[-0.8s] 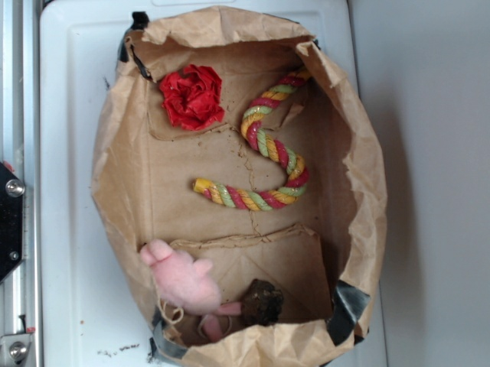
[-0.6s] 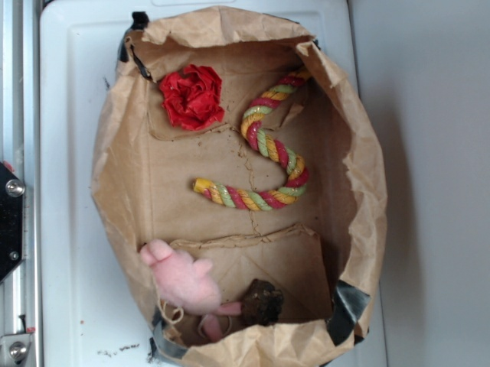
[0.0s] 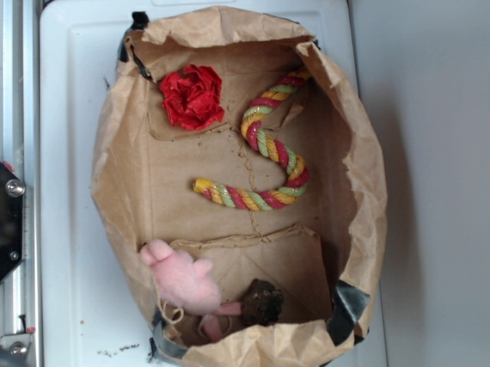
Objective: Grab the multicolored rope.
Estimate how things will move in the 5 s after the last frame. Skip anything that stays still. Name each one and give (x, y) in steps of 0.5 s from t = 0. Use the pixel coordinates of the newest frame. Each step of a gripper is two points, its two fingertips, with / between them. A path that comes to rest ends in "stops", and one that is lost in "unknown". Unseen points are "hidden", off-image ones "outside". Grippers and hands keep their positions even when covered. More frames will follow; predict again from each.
black robot gripper: outside (72, 212)/(76, 293) (182, 181)/(189, 267) (232, 170)/(244, 252) (241, 172)/(260, 246) (247, 172)/(266, 244) (253, 172)/(271, 241) (259, 169)/(277, 236) (265, 156)/(284, 220) (262, 151)/(289, 207) (260, 158)/(289, 210)

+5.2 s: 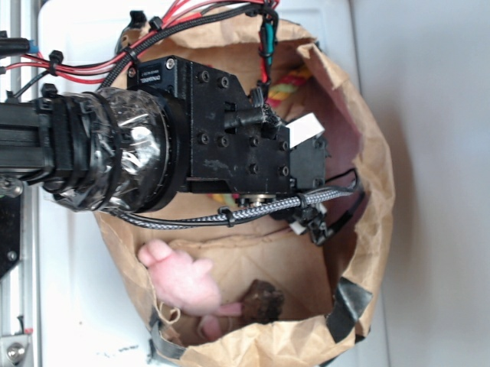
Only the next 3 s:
multicolored twisted rope: (265, 151) (265, 151) (265, 151) (262, 153) (256, 153) (240, 151) (223, 137)
black robot gripper: (260, 161)/(288, 213) (263, 167)/(283, 218) (271, 171)/(287, 219) (273, 184)/(284, 212) (265, 188)/(275, 211) (246, 188)/(258, 213) (229, 176)/(243, 205)

